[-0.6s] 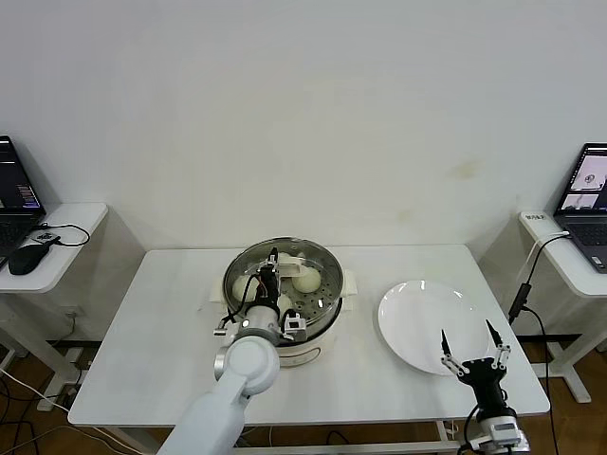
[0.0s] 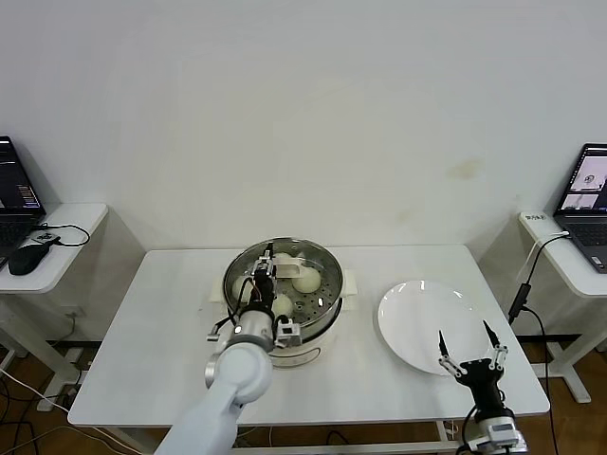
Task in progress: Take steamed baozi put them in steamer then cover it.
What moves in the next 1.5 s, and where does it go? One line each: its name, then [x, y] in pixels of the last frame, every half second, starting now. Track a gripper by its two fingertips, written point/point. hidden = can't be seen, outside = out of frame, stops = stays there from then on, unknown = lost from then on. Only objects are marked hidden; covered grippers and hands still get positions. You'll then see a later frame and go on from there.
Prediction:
robot's left gripper: [272, 244]/[275, 255] [252, 255]/[269, 282] [168, 310]/[212, 325] [127, 366]/[173, 367]
robot's right gripper: [487, 323]/[444, 331] [483, 325]/[441, 334] [466, 336]/[425, 346] [449, 353]/[410, 364]

